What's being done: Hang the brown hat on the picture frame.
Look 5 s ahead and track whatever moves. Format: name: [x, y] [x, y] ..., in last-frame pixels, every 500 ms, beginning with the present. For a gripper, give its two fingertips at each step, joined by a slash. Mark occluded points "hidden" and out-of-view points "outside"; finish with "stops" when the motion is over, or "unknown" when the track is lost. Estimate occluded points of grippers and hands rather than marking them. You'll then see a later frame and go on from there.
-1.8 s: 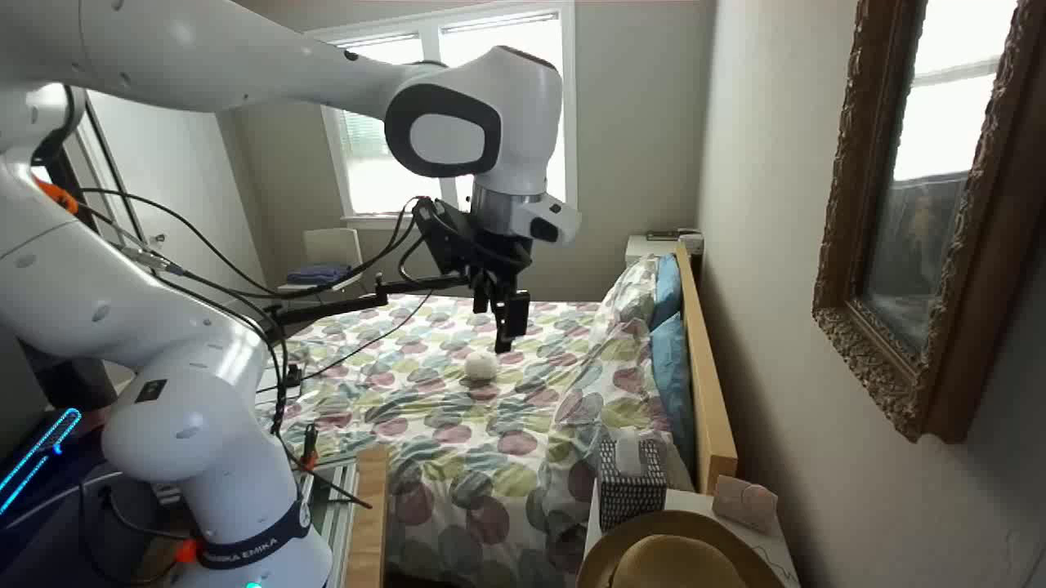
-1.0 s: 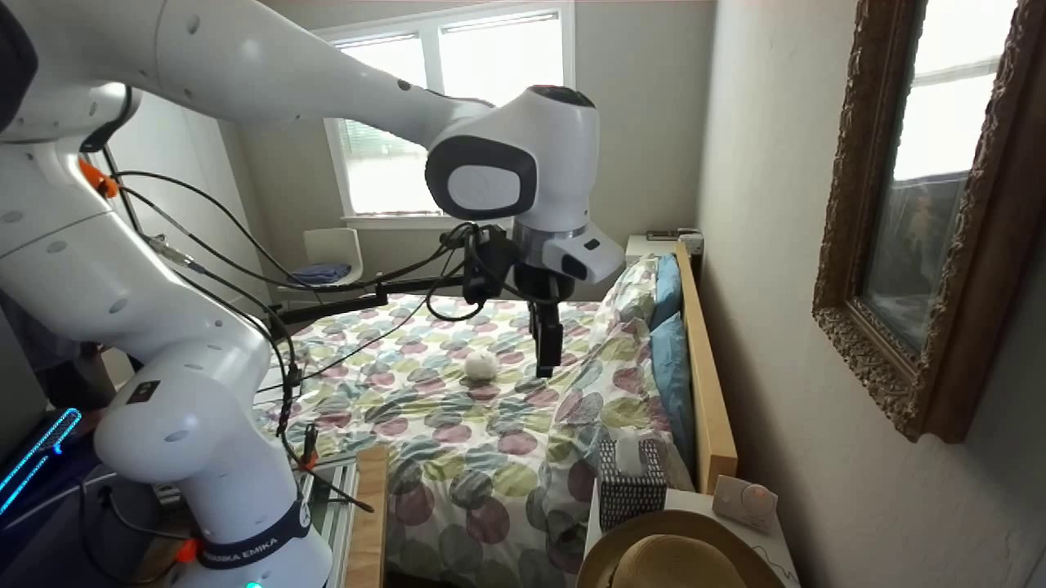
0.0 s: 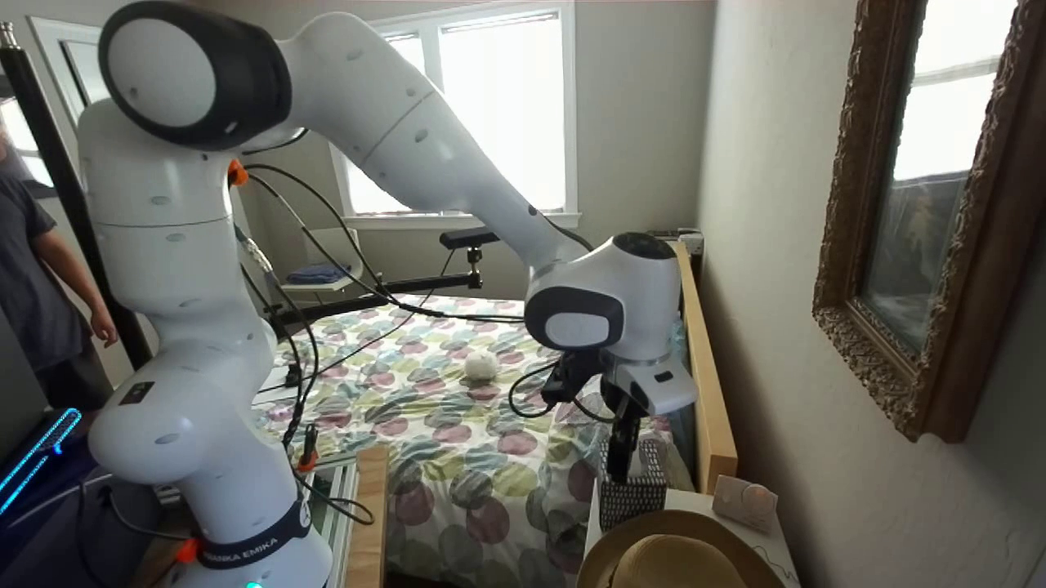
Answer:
brown straw hat: [680, 562] [680, 562] [680, 562] [680, 562] [680, 562] [680, 562] [683, 560] [711, 553] [767, 543] [827, 522] [870, 470]
gripper: [619, 480]/[630, 436] [649, 518]/[658, 472] [669, 526]/[673, 479] [673, 546]/[671, 497] [683, 556]/[679, 511] [685, 551]/[683, 533] [688, 550]/[688, 547] [721, 557]/[720, 554] [742, 533]/[742, 530] [774, 483]/[775, 480] [783, 392]/[785, 389]

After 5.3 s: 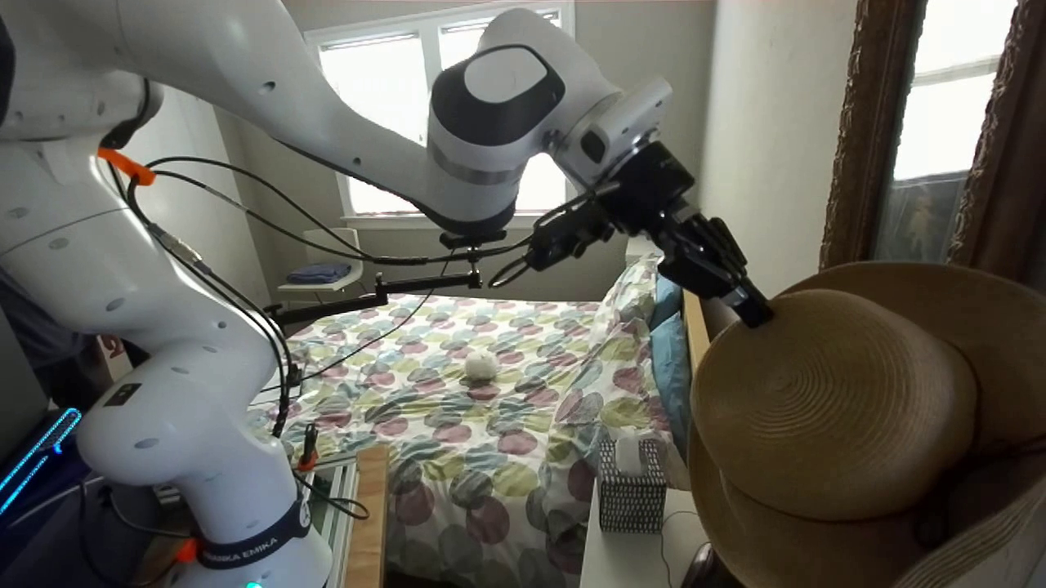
brown straw hat: [874, 425] [869, 335] [873, 304] [903, 226] [898, 155] [892, 85] [891, 43] [895, 43] [899, 44] [913, 39] [935, 29]
gripper: [767, 320]/[768, 317] [746, 225]/[746, 224] [748, 216]/[748, 215] [797, 102]/[798, 102] outside outside outside outside outside outside outside

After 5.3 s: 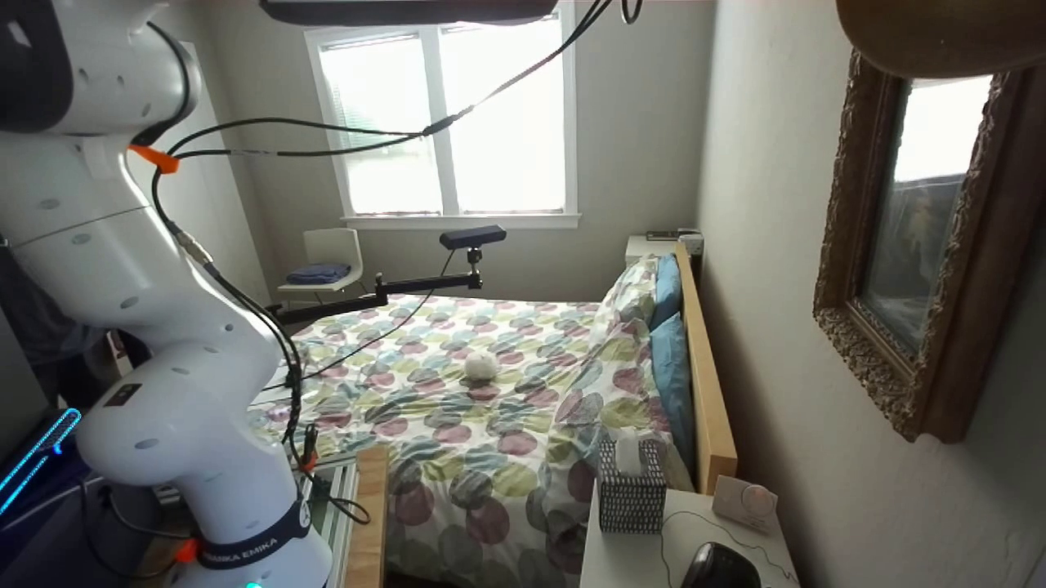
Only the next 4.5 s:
brown straw hat: [946, 25] [957, 31] [968, 38] [958, 54] [933, 77] stops
gripper: outside outside outside outside outside outside outside [704, 135]/[701, 161] [651, 279]/[629, 278] [586, 349]/[560, 337]

